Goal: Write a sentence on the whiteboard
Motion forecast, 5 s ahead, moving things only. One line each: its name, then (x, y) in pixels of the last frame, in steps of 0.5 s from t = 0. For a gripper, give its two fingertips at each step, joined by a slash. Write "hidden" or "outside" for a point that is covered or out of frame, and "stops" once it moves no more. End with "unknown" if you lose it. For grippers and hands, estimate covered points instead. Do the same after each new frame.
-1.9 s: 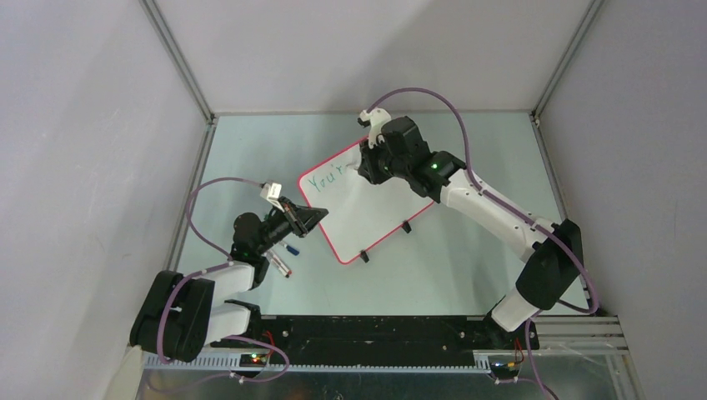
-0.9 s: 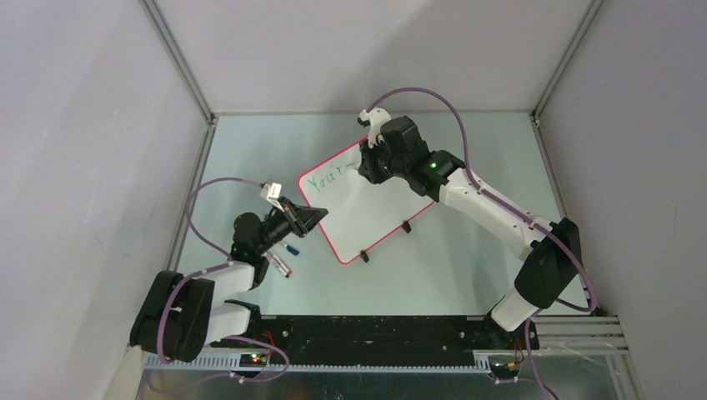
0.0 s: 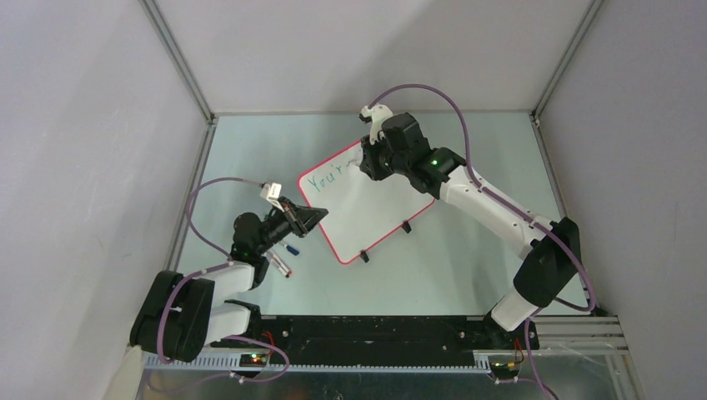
white marker with green tip: (365, 166) (363, 164) (362, 164) (361, 165) (362, 170) (364, 171) (368, 169) (376, 168) (380, 172) (383, 174) (390, 169)
robot's right gripper: (363, 166)/(365, 165) (362, 165)/(364, 164) (360, 165)/(361, 164) (358, 167)/(360, 166) (361, 173)/(362, 172) (362, 173)/(364, 172) (364, 171)/(366, 170) (374, 169)/(376, 168) (379, 176)/(381, 175) (382, 175)/(384, 174) (389, 168)/(391, 167)

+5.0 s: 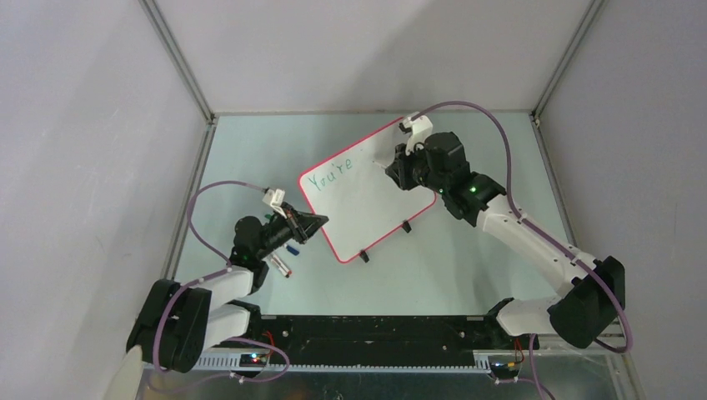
white marker with green tip: (390, 169) (391, 167) (385, 175) (374, 184) (377, 181) (382, 172) (386, 164) (371, 183) (358, 199) (357, 204) (355, 207)
robot's right gripper: (388, 169)/(390, 168) (390, 168)/(392, 167) (383, 176)/(385, 175) (372, 187)/(373, 186) (364, 192)/(366, 191) (384, 173)/(386, 172) (385, 162)/(387, 162) (364, 191)/(365, 190) (354, 202)/(355, 201) stops

